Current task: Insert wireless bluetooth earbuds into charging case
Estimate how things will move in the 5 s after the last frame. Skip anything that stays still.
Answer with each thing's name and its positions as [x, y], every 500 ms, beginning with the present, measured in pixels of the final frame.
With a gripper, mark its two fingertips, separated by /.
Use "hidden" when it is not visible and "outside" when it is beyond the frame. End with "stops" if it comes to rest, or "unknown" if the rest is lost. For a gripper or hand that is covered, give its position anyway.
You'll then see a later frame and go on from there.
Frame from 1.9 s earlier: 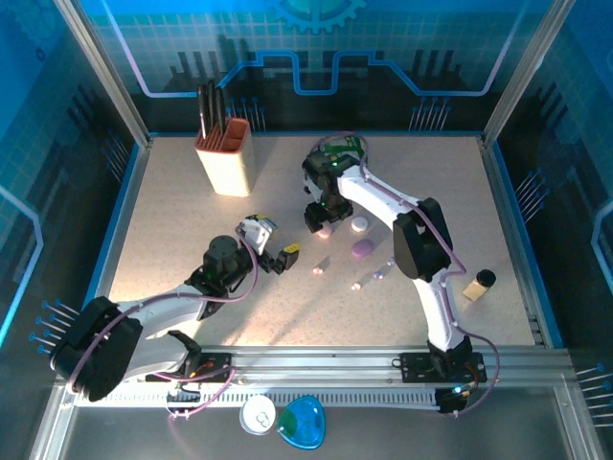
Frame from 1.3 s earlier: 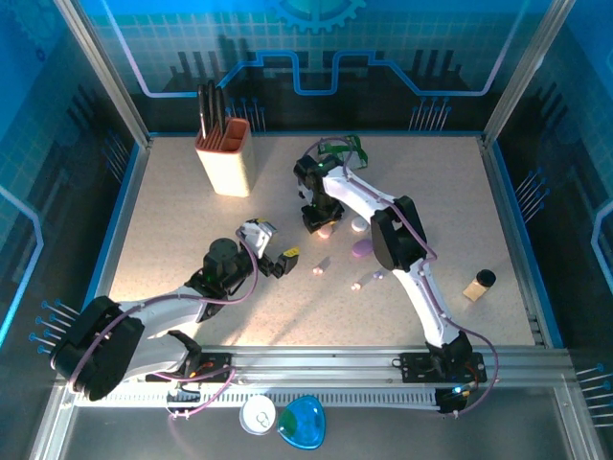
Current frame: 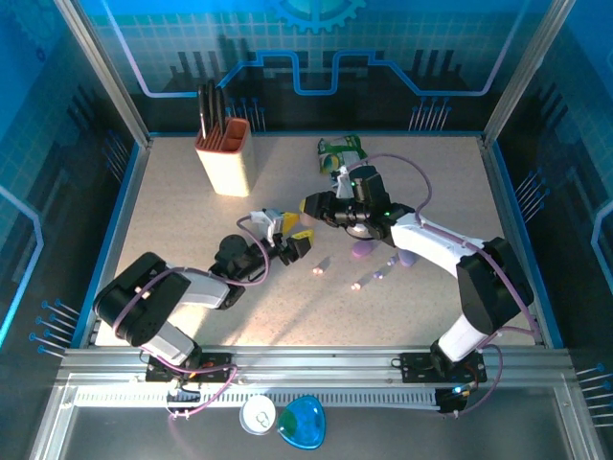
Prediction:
pink charging case: [308, 218] [303, 215] [306, 217] [311, 218] [312, 212] [313, 209] [311, 208] [309, 207] [308, 206] [309, 207] [308, 219]
robot's left gripper: [299, 215]/[313, 228] [303, 210]/[308, 215] [305, 214]/[308, 218] [310, 222]/[309, 225] [301, 210]/[305, 228] [294, 201]/[311, 229] [301, 196]/[316, 219] [306, 199]/[316, 216] [307, 200]/[317, 215] [309, 203]/[315, 213] [308, 214]/[313, 224]
robot's right gripper: [303, 205]/[310, 210] [299, 204]/[306, 209] [305, 206]/[317, 203] [311, 223]/[313, 218] [313, 212]/[315, 211] [318, 207]/[320, 210] [314, 207]/[315, 212] [312, 204]/[313, 208] [312, 204]/[312, 209] [312, 204]/[313, 209] [331, 196]/[336, 207]

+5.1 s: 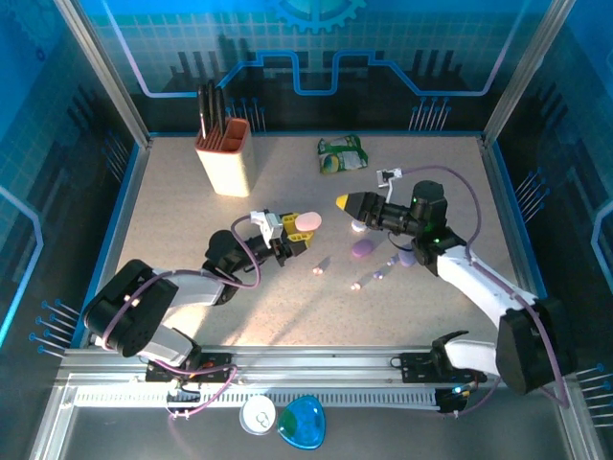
pink charging case: [307, 221] [309, 237] [311, 242] [310, 240] [311, 239] [307, 234] [304, 231] [302, 230] [300, 229] [294, 226] [286, 222]
robot's left gripper: [308, 219]/[313, 229] [311, 234]/[314, 245] [313, 240]/[315, 251] [312, 239]/[314, 250] [313, 241]/[315, 252] [309, 235]/[311, 246] [307, 233]/[309, 243] [303, 231]/[306, 241] [302, 231]/[305, 242] [301, 233]/[304, 243] [289, 227]/[293, 236]
robot's right gripper: [339, 199]/[346, 206] [326, 250]/[339, 223] [317, 250]/[330, 219] [317, 241]/[333, 213] [323, 222]/[344, 200] [353, 224]/[374, 217] [353, 270]/[372, 273] [345, 292]/[364, 296] [347, 286]/[363, 290] [341, 277]/[356, 281] [342, 269]/[360, 269]

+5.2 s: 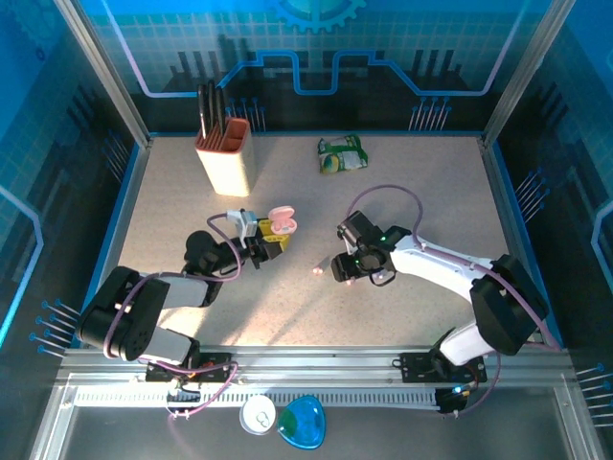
pink charging case: [283, 220] [282, 220] [282, 220] [277, 216] [269, 211] [266, 209] [266, 209] [266, 210] [273, 214] [290, 226] [302, 237]
robot's left gripper: [285, 223]/[289, 233] [284, 223]/[288, 232] [284, 223]/[288, 232] [281, 221]/[285, 230] [268, 212]/[274, 220] [268, 212]/[273, 220] [268, 213]/[274, 221] [269, 213]/[274, 221] [272, 215]/[277, 223] [294, 230]/[297, 239] [307, 242]/[309, 252]
robot's right gripper: [340, 270]/[359, 266] [337, 279]/[357, 275] [335, 286]/[354, 282] [340, 281]/[360, 276] [336, 272]/[353, 267] [339, 276]/[352, 271] [344, 276]/[353, 272] [346, 274]/[351, 272] [345, 266]/[350, 265] [350, 255]/[355, 255] [330, 240]/[334, 239]

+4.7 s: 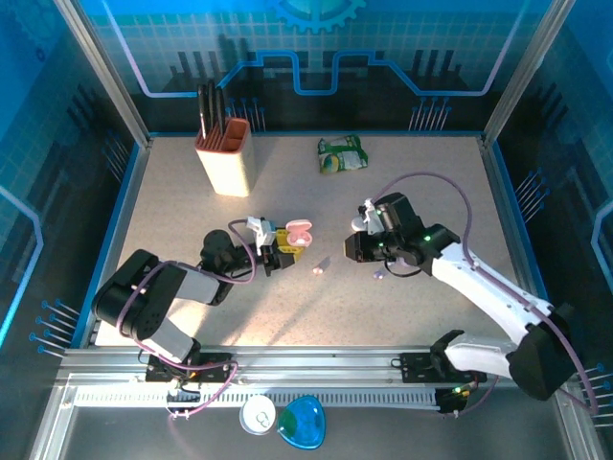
pink charging case: [299, 233] [305, 240] [306, 242] [306, 242] [286, 222] [277, 218] stops
pink earbud: hidden [310, 246] [310, 247] [310, 246] [291, 227] [283, 222] stops
robot's left gripper: [301, 236]/[304, 245] [310, 244]/[311, 255] [310, 244]/[311, 255] [310, 244]/[311, 254] [288, 224]/[292, 233] [279, 218]/[283, 228] stops
robot's right gripper: [347, 247]/[351, 247] [316, 240]/[320, 238] [313, 243]/[317, 242] [311, 245]/[321, 241] [328, 237]/[344, 233] [311, 250]/[326, 248] [302, 262]/[313, 258] [307, 267]/[316, 262] [309, 272]/[318, 267] [313, 271]/[318, 269] [315, 270]/[319, 269]

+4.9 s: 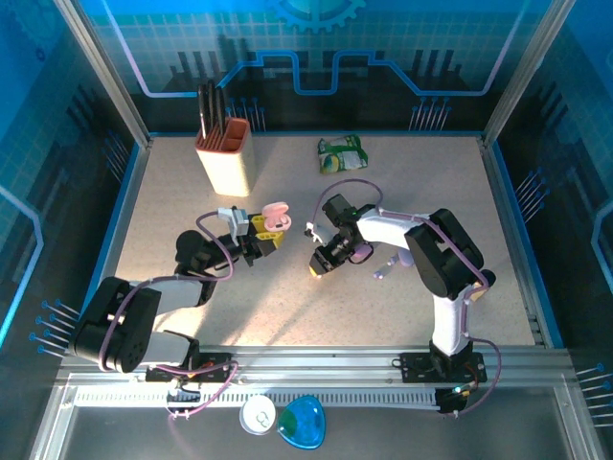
pink charging case: [277, 218] [285, 215] [292, 213] [299, 212] [301, 209] [302, 208] [302, 209] [304, 214] [306, 217] [311, 222] [315, 227]
pink earbud: [283, 221] [291, 218] [299, 215] hidden hidden hidden hidden [311, 218] hidden hidden hidden
pink earbud: [318, 275] [314, 249] [310, 224] hidden hidden hidden hidden [303, 222] hidden hidden hidden
robot's left gripper: [279, 219]/[283, 229] [274, 211]/[280, 219] [291, 215]/[299, 223] [301, 215]/[309, 223] [302, 210]/[311, 218] [302, 210]/[310, 216] [302, 210]/[311, 217] [306, 217]/[314, 225] [305, 216]/[313, 224] [310, 219]/[317, 228] [316, 226]/[321, 236]
robot's right gripper: [314, 271]/[318, 270] [321, 252]/[325, 250] [317, 218]/[322, 216] [299, 206]/[304, 203] [296, 208]/[301, 206] [295, 209]/[303, 205] [297, 208]/[309, 202] [299, 189]/[307, 186] [305, 203]/[315, 199] [320, 217]/[337, 217] [318, 223]/[326, 228]

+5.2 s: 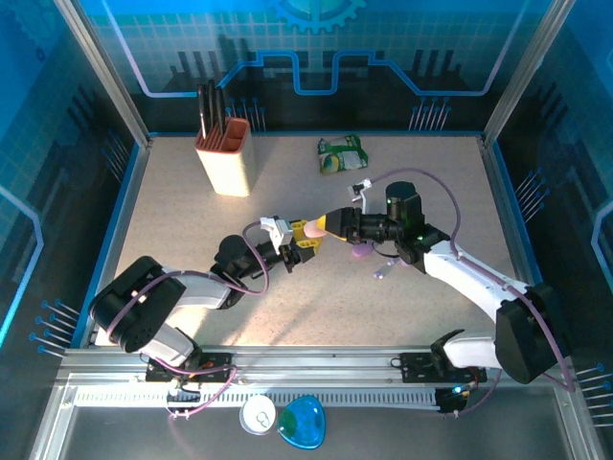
pink charging case: [316, 228] [317, 221] [326, 222] [328, 236] [320, 240] [313, 243] [313, 243] [313, 243] hidden hidden hidden
lavender-blue charging case: [407, 256] [407, 256] [407, 256] [407, 256] [407, 256] [407, 256] [407, 256] [408, 256] [398, 248] [381, 233] [367, 220]
robot's left gripper: [316, 226]/[321, 236] [318, 219]/[324, 229] [312, 215]/[324, 236] [288, 219]/[308, 245] [284, 220]/[304, 246] [289, 226]/[308, 252] [300, 229]/[316, 256] [302, 231]/[318, 258] [303, 231]/[319, 258] [314, 226]/[332, 249] [341, 215]/[358, 234]
robot's right gripper: [318, 221]/[324, 227] [320, 221]/[323, 225] [329, 218]/[331, 220] [330, 236]/[334, 238] [310, 240]/[319, 243] [339, 215]/[362, 216] [391, 243]/[418, 241] [399, 251]/[418, 249] [400, 250]/[412, 249] [388, 213]/[397, 216] [365, 203]/[372, 208]

